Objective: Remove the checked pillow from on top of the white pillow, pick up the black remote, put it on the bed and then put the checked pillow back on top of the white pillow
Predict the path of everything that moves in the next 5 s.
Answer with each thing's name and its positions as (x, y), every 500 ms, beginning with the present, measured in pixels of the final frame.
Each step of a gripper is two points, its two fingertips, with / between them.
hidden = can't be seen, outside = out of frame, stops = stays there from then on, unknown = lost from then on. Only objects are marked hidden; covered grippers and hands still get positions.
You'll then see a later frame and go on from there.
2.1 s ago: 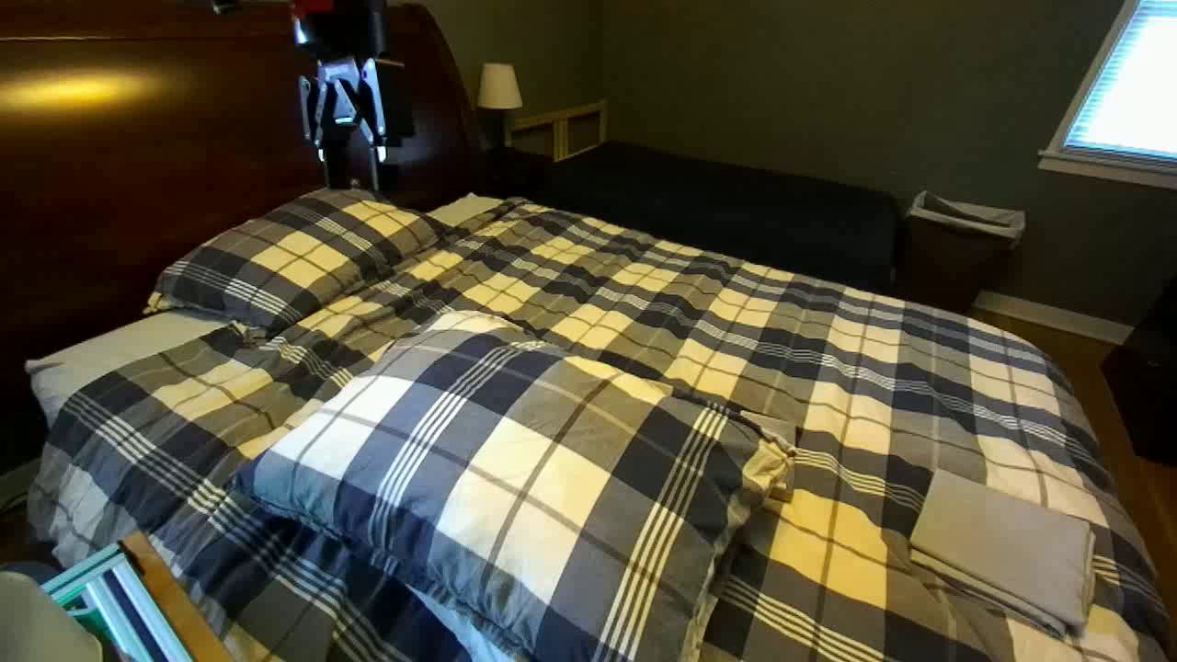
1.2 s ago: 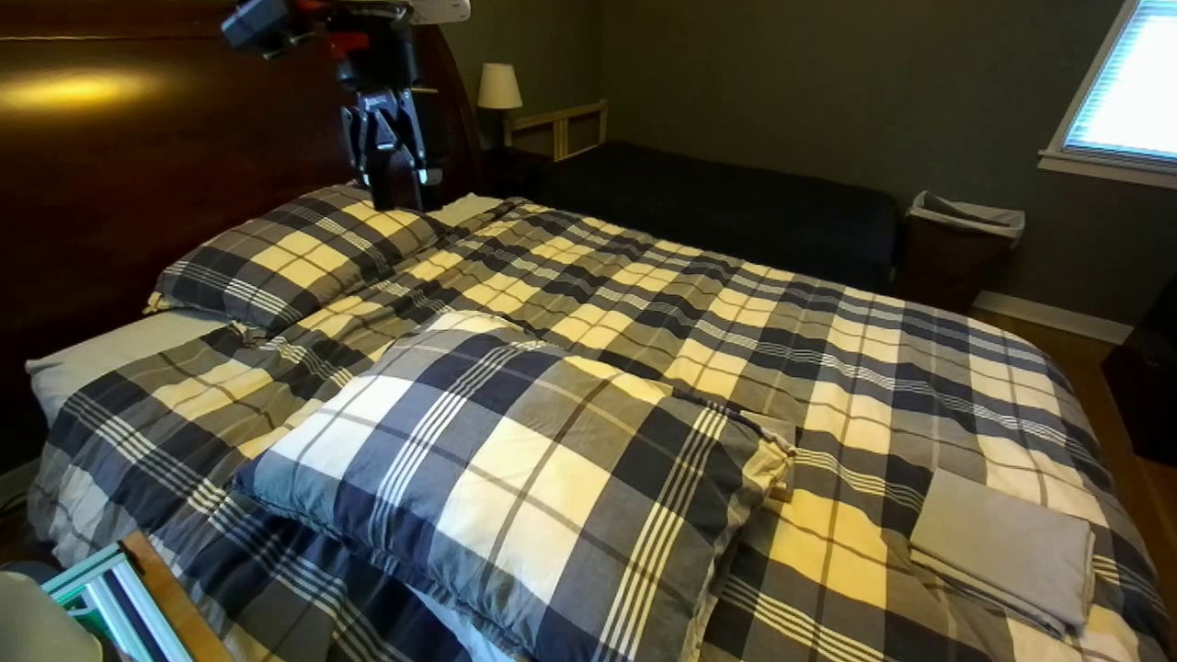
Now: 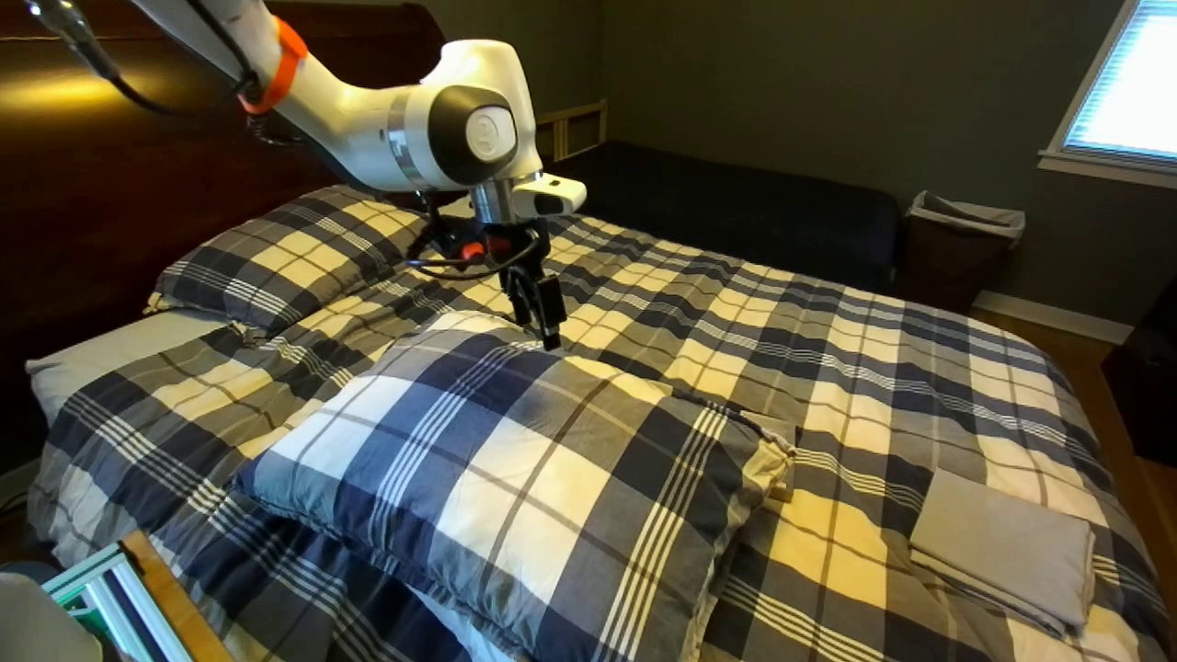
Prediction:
checked pillow: (519, 489) (519, 489) (518, 491) (517, 495) (517, 494) (520, 489) (543, 479) (618, 474) (645, 491) (664, 497) (736, 508)
gripper: (555, 347)/(528, 325) (573, 373)/(549, 346) (558, 390)/(539, 362) (550, 397)/(540, 383) (546, 391)/(545, 390) (553, 371)/(552, 370) (570, 346)/(569, 345) (606, 327)/(605, 326) (609, 335)/(608, 334) (631, 344)/(630, 343) (697, 353)/(696, 352)

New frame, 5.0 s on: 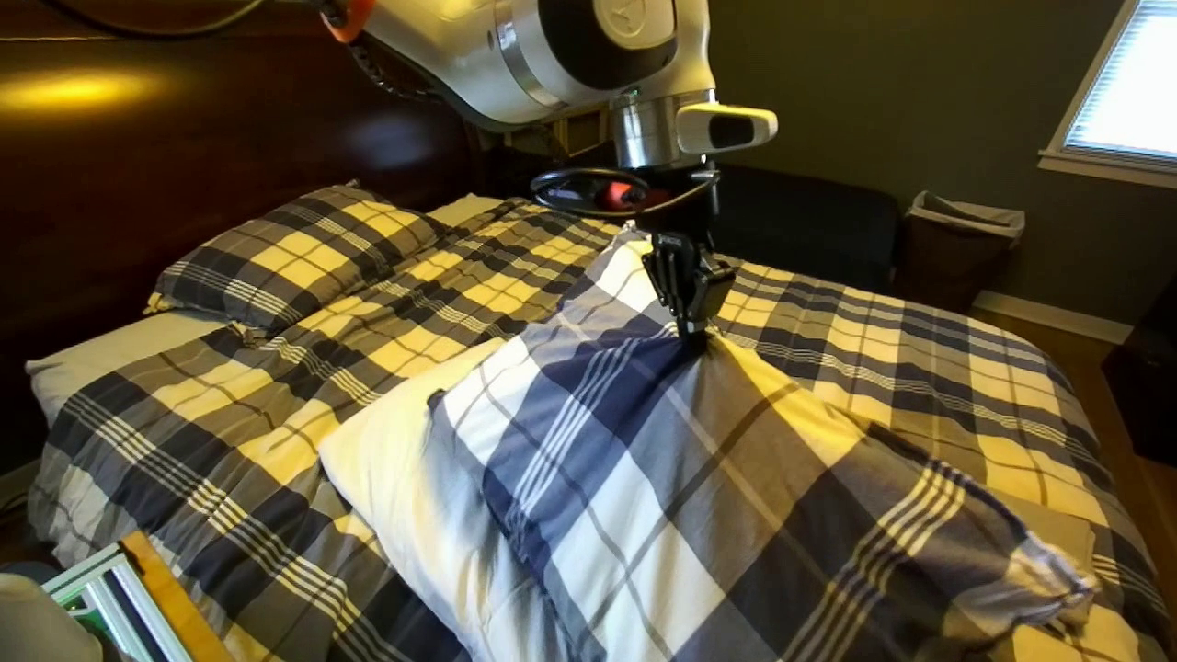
checked pillow: (736, 508) (808, 508) (820, 515) (877, 536) (938, 533) (981, 536) (959, 556) (920, 580) (903, 587) stops
gripper: (697, 353)/(696, 352) (792, 329)/(789, 329) (892, 349)/(889, 349) (986, 396)/(982, 395) (1113, 430)/(1109, 428) outside/(1174, 444) outside outside (1163, 499)/(1067, 448) (883, 469)/(841, 420) (704, 476)/(691, 423)

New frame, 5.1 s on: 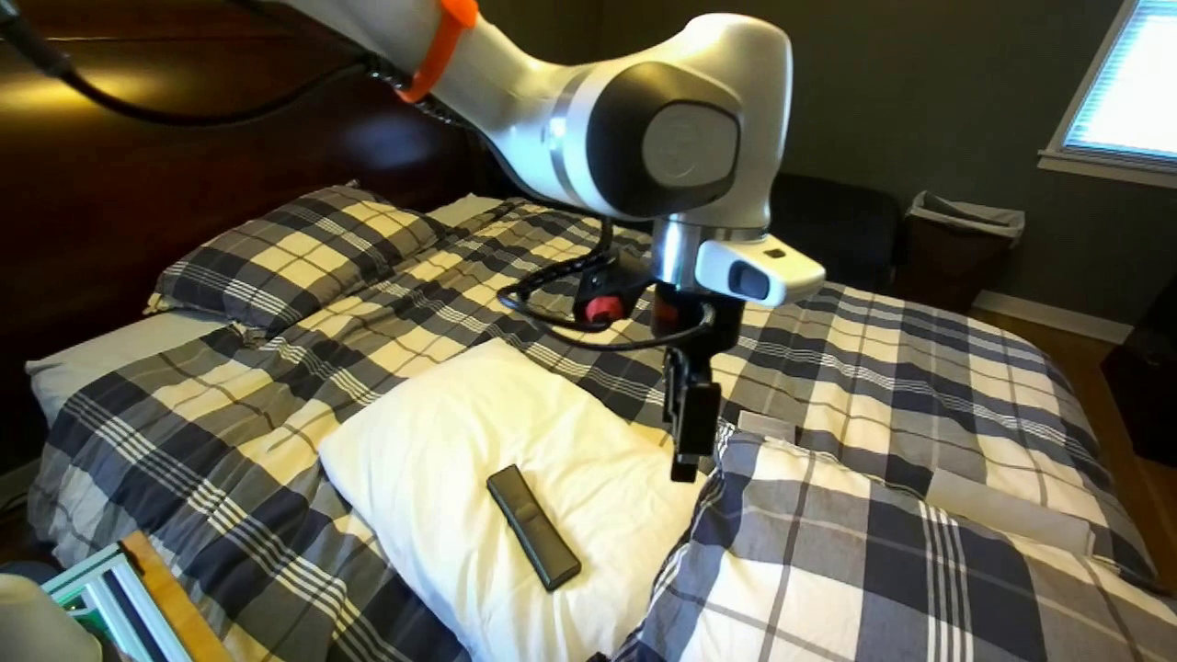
gripper: (685, 481)/(674, 427) (623, 501)/(617, 446) (597, 514)/(596, 458) (543, 554)/(552, 493) (513, 549)/(533, 486) (501, 538)/(522, 479) (514, 545)/(532, 492) (522, 551)/(541, 500) (524, 553)/(543, 510) (534, 544)/(547, 516) (541, 549)/(552, 521)

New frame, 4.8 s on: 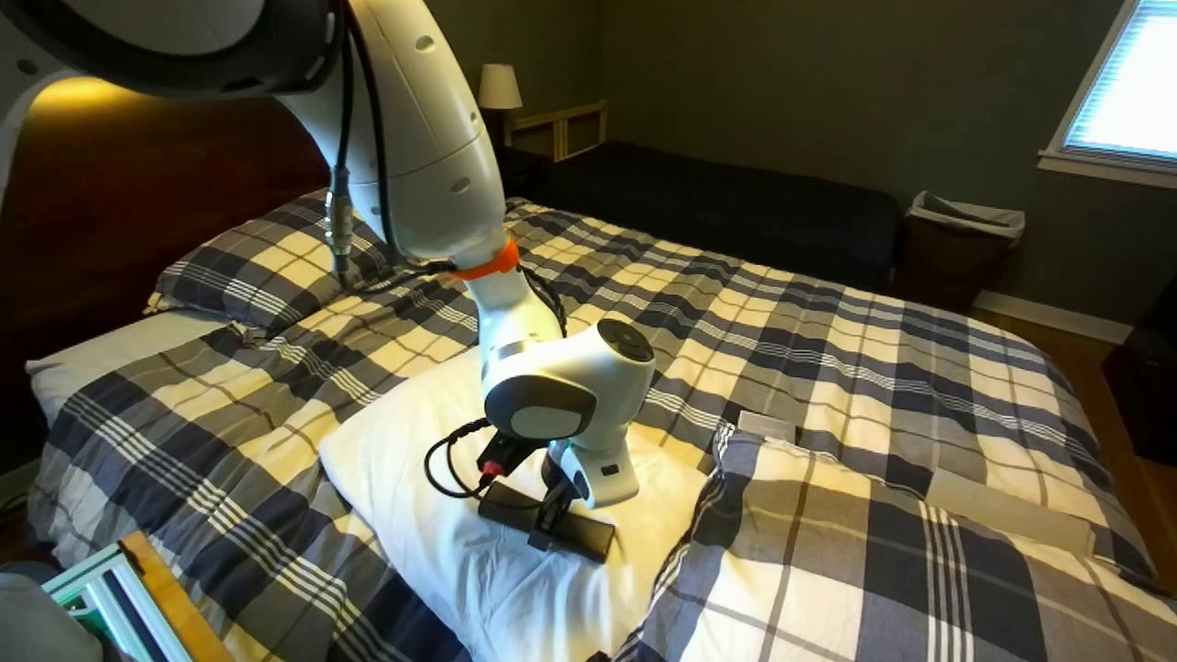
black remote: (546, 522) (555, 538) (573, 594) (593, 653) hidden hidden hidden hidden hidden hidden hidden
gripper: (538, 545)/(550, 518) (548, 563)/(558, 533) (560, 607)/(571, 574) outside/(598, 656) outside outside outside outside outside outside/(736, 652) (790, 611)/(779, 541)

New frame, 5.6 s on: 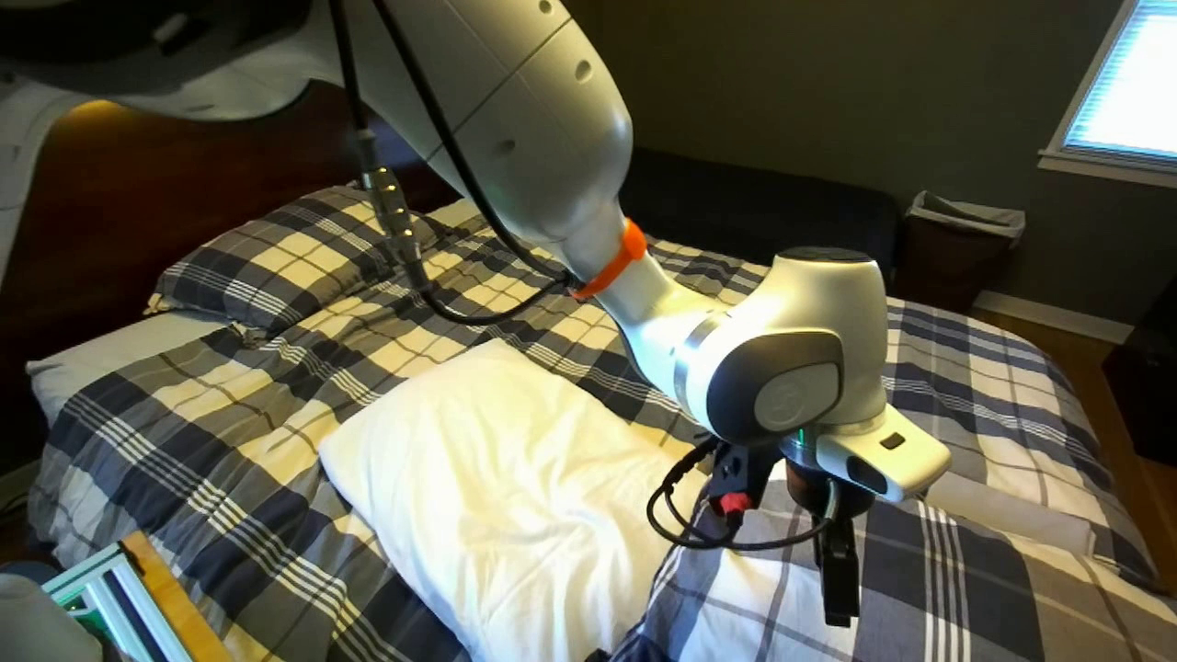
checked pillow: (894, 588) (894, 588) (894, 589) (894, 593) (894, 596) (897, 591) (886, 576) (864, 556) (842, 536) (816, 516) (789, 514)
gripper: (838, 622)/(826, 551) (856, 613)/(846, 542) (923, 622)/(914, 550) (917, 625)/(910, 561) (920, 623)/(917, 595) (929, 600)/(929, 593) (945, 563)/(945, 556) (945, 535)/(944, 528) (920, 471)/(921, 465) (888, 430)/(889, 424) (867, 442)/(867, 436)

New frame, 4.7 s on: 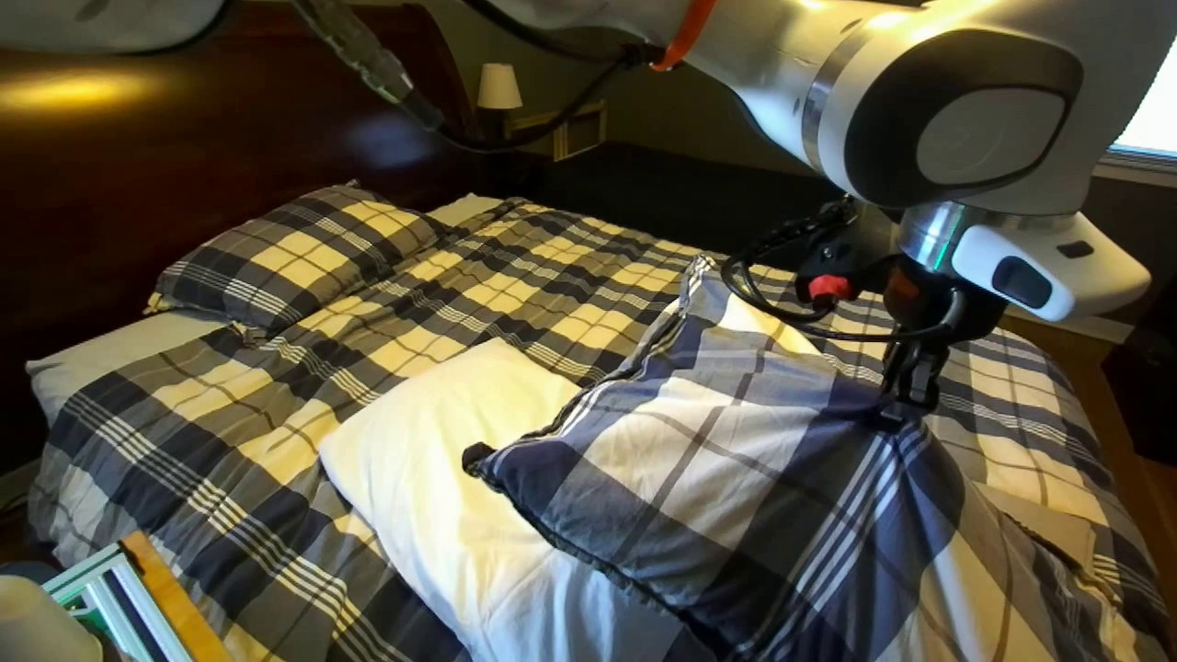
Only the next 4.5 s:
checked pillow: (807, 509) (774, 516) (684, 504) (612, 465) (557, 448) (505, 452) (474, 437) (490, 452) (514, 483) (522, 496)
gripper: (885, 433)/(886, 427) (844, 441)/(844, 435) (766, 411)/(766, 406) (668, 363)/(670, 359) (578, 332)/(580, 329) (520, 337)/(523, 336) (512, 324)/(517, 323) (518, 310)/(523, 310) (518, 290)/(542, 290) (551, 246)/(570, 246)

